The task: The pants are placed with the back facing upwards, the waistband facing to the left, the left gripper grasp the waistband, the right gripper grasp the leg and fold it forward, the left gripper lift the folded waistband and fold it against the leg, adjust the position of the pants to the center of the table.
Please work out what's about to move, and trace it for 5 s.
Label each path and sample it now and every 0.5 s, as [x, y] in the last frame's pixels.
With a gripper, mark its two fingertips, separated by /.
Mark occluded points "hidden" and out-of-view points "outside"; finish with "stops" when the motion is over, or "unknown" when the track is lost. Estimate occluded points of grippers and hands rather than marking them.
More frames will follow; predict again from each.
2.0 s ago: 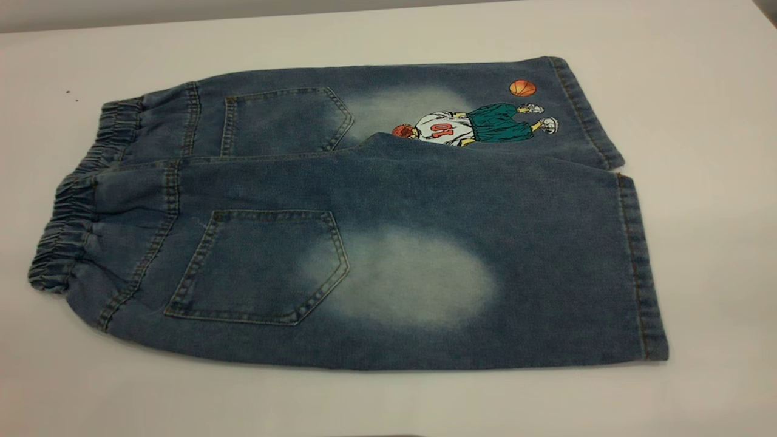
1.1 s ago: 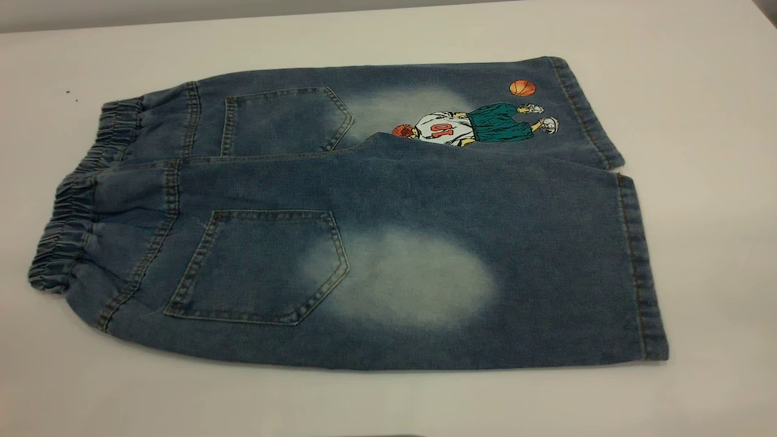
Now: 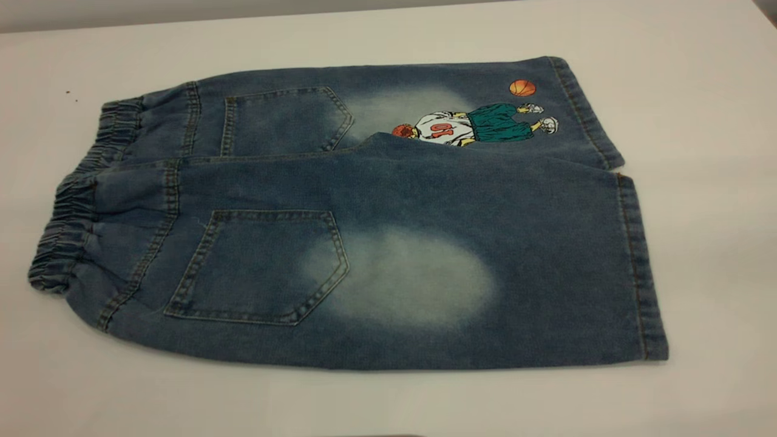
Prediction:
blue denim pants: [358, 218] [358, 218] [358, 218] [358, 218] [363, 217] [364, 217] [364, 217] [363, 216] [353, 208] [320, 170] [362, 121]
left gripper: outside outside [30, 242]/[0, 252] [85, 275]/[19, 280] [100, 265]/[85, 267] [98, 252]/[88, 253] [100, 250]/[90, 252] [100, 250]/[90, 252] [94, 241]/[84, 244] [67, 180]/[57, 184] [106, 86]/[104, 98]
right gripper: outside outside [720, 118]/[776, 148] [718, 111]/[776, 142] [716, 109]/[776, 141] [667, 252]/[747, 274] [594, 348]/[672, 365] [558, 336]/[620, 353] [558, 294]/[574, 302] [508, 103]/[524, 113] [511, 25]/[520, 36]

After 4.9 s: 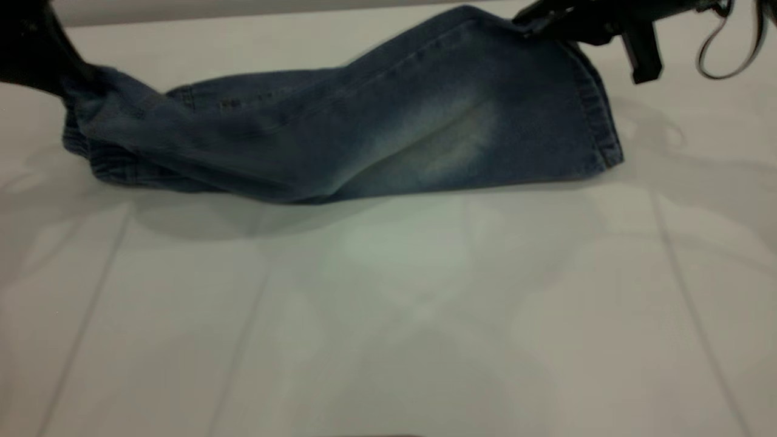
blue denim pants: [364, 123] [352, 117] [345, 118] [342, 121] [342, 121] [357, 118] [355, 112] [341, 108] [340, 104] [392, 117] [431, 125]
left gripper: [100, 85]/[93, 93] [137, 88]/[138, 117] [152, 80]/[110, 109] [154, 68]/[98, 98] [118, 129]/[51, 146] [161, 144]/[103, 164] [150, 94]/[123, 106] [144, 66]/[135, 73] outside outside [499, 85]/[488, 89]
right gripper: [512, 21]/[522, 32] [505, 43]/[515, 58] [504, 40]/[518, 68] [504, 44]/[505, 52] [506, 49]/[505, 58] [503, 50]/[503, 60] [391, 55]/[422, 86] [293, 93]/[344, 127] [296, 35]/[345, 76] outside outside

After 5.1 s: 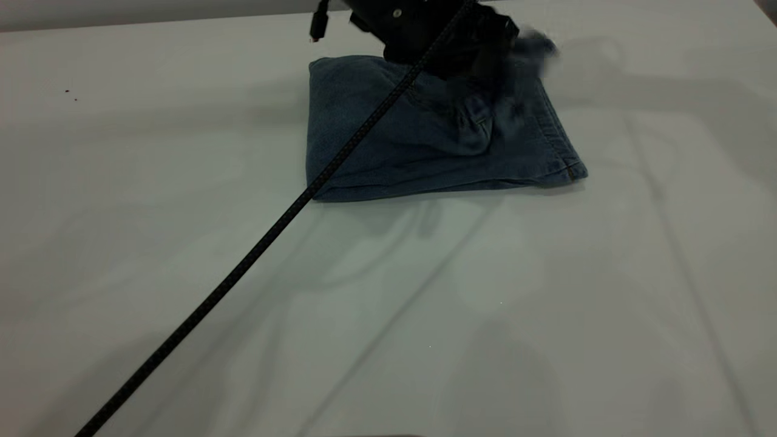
blue denim pants: [437, 126] [442, 131] [442, 131] [432, 140] [413, 148] stops
right gripper: outside outside [438, 87]/[499, 72] [430, 147]/[491, 128] [391, 96]/[455, 80] outside outside outside outside outside outside

